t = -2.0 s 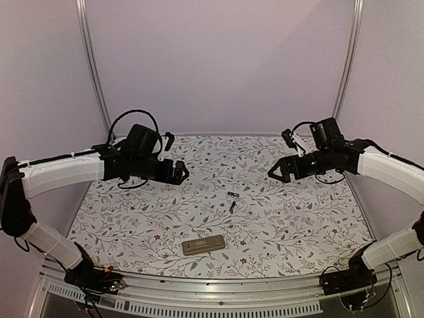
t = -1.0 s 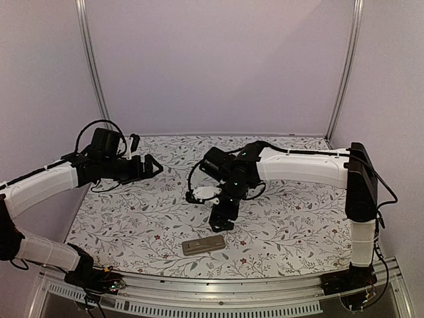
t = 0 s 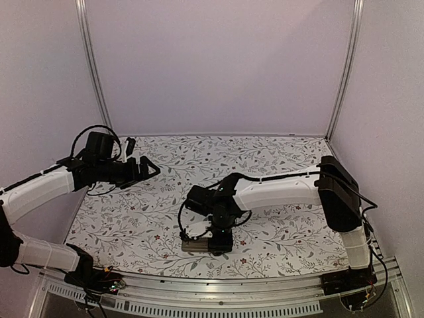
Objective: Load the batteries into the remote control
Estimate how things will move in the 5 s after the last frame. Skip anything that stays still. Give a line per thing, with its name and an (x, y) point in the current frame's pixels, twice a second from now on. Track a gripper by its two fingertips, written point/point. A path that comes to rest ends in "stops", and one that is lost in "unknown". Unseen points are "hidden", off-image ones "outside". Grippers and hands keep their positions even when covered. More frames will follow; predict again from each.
grey remote control: (203, 245) (209, 244) (215, 210) (216, 203) (216, 204) (216, 202) (209, 164) (205, 144) (205, 143) (208, 146) (211, 145)
grey battery cover: (195, 245) (201, 244) (205, 209) (207, 203) (207, 204) (208, 203) (203, 168) (200, 150) (201, 149) (204, 150) (207, 150)
robot's left gripper: (142, 178)/(160, 171) (147, 179)/(163, 172) (170, 194)/(177, 187) (195, 204)/(198, 199) (206, 210)/(207, 209) (209, 201)/(210, 199) (203, 164)/(203, 163) (194, 147)/(195, 147) (197, 149)/(197, 149) (202, 149)/(202, 149) (205, 150)/(205, 149)
robot's right gripper: (217, 256)/(216, 240) (222, 249)/(222, 236) (229, 214)/(229, 198) (231, 212)/(230, 196) (229, 217)/(228, 200) (234, 210)/(236, 172) (248, 160)/(270, 131) (243, 140)/(264, 131) (232, 128)/(241, 136) (215, 125)/(218, 136) (211, 120)/(212, 129)

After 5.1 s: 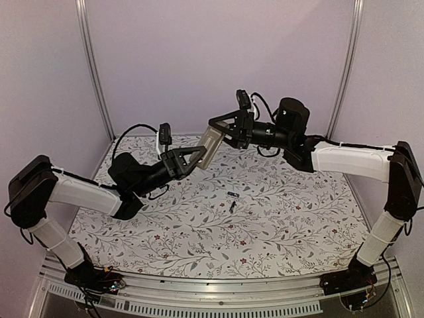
grey remote control: (211, 145) (210, 142) (219, 160) (228, 178) (226, 193) (224, 200) (225, 201) (225, 200) (227, 197) (230, 194) (240, 183)
grey battery cover: (207, 150) (207, 148) (216, 166) (226, 186) (224, 201) hidden hidden hidden hidden hidden (236, 188)
robot's left gripper: (206, 151)/(205, 149) (206, 150)/(205, 149) (198, 151)/(200, 150) (195, 166)/(201, 186) (210, 197)/(210, 211) (220, 207)/(218, 220) (223, 208)/(221, 219) (224, 209)/(223, 217) (224, 204)/(223, 212) (224, 204)/(223, 215) (211, 167)/(225, 190)
robot's right gripper: (210, 123)/(211, 130) (209, 128)/(209, 131) (219, 138)/(219, 140) (226, 163)/(228, 166) (220, 183)/(222, 185) (218, 187)/(220, 189) (218, 188)/(220, 190) (220, 188)/(222, 190) (222, 185)/(224, 188) (225, 182)/(226, 185) (238, 170)/(240, 173)

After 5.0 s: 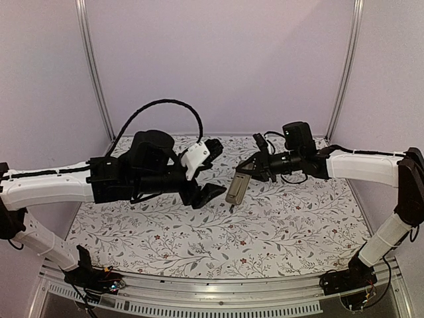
grey remote control: (240, 184) (241, 182) (243, 182) (244, 182) (246, 184) (252, 189) (263, 189) (270, 189) (279, 192) (281, 199) (282, 201)
grey battery cover: (236, 188) (238, 186) (239, 185) (239, 183) (227, 184) (202, 191) (192, 207) (191, 211) stops
robot's left gripper: (211, 167)/(225, 190) (225, 184)/(238, 193) (231, 186)/(241, 192) (234, 187)/(238, 190) (226, 185)/(227, 186) (197, 198)/(198, 198) (188, 212)/(191, 212) (183, 205)/(194, 206) (214, 182)/(223, 186) (231, 181)/(237, 188) (233, 186)/(237, 194)
robot's right gripper: (238, 170)/(240, 173) (239, 167)/(241, 170) (240, 168)/(242, 170) (242, 169)/(244, 171) (246, 169)/(248, 172) (250, 179)/(253, 181) (262, 176)/(264, 178) (267, 178)/(269, 179) (281, 180)/(282, 182) (281, 187)/(282, 190) (281, 190)/(283, 192)

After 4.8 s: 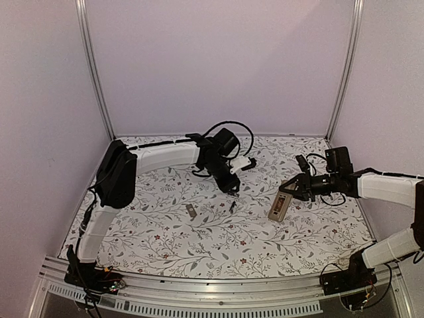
grey remote control: (282, 201) (282, 202) (282, 202) (283, 202) (283, 202) (276, 202) (257, 204) (245, 203) (239, 202) (235, 203) (235, 203)
small dark battery: (233, 194) (233, 194) (234, 194) (234, 193) (232, 192) (224, 179) (230, 200) (237, 209) (235, 208) stops
robot's left gripper: (232, 183)/(237, 192) (231, 191)/(234, 197) (232, 194)/(233, 196) (232, 193)/(233, 195) (229, 193)/(229, 194) (220, 181)/(221, 182) (227, 205)/(228, 205) (236, 217)/(237, 217) (233, 212)/(235, 212) (229, 209)/(231, 209) (228, 208)/(234, 208)
robot's right gripper: (281, 189)/(282, 191) (281, 190)/(283, 192) (281, 190)/(283, 192) (282, 190)/(284, 192) (282, 190)/(284, 193) (277, 188)/(278, 191) (254, 192)/(255, 194) (242, 193)/(244, 195) (237, 190)/(239, 192) (235, 192)/(236, 194) (234, 192)/(236, 195)

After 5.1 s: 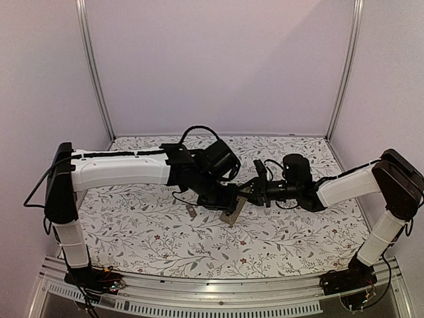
robot's left gripper: (228, 207)/(234, 208) (226, 204)/(235, 205) (220, 201)/(231, 203) (222, 206)/(234, 209) (224, 205)/(235, 207) (221, 196)/(237, 200) (209, 184)/(224, 207) (223, 202)/(234, 222) (225, 205)/(236, 221) (228, 207)/(236, 219) (231, 211)/(236, 217)

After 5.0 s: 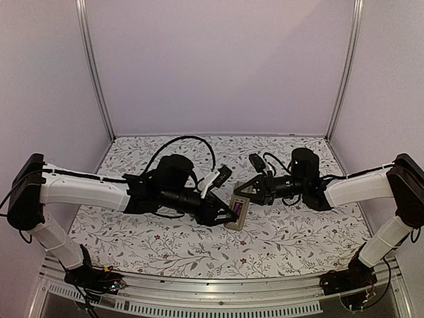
grey remote control: (238, 206) (240, 201) (242, 199) (241, 198) (246, 197) (264, 195) (274, 193) (277, 197) (278, 198) (276, 197) (267, 193)
small dark battery: (237, 209) (238, 204) (239, 202) (238, 202) (243, 202) (261, 199) (271, 197) (274, 202) (274, 203) (272, 201) (264, 197)
small dark battery: hidden hidden hidden hidden hidden (233, 207) (233, 207) (233, 207) (233, 207) (225, 201) (225, 157)
robot's left gripper: (231, 211)/(236, 217) (232, 209)/(236, 211) (230, 205)/(238, 207) (231, 193)/(243, 197) (233, 194)/(245, 199) (216, 178)/(233, 185) (224, 191)/(237, 196) (231, 201)/(241, 206) (229, 204)/(235, 208) (217, 205)/(218, 206) (228, 157)/(230, 158)
robot's right gripper: (235, 193)/(236, 196) (238, 188)/(238, 190) (240, 186)/(241, 188) (239, 185)/(240, 187) (242, 184)/(243, 186) (266, 182)/(267, 184) (275, 179)/(276, 180) (278, 184)/(278, 185) (278, 185)/(279, 186) (277, 184)/(278, 185) (265, 179)/(266, 181)

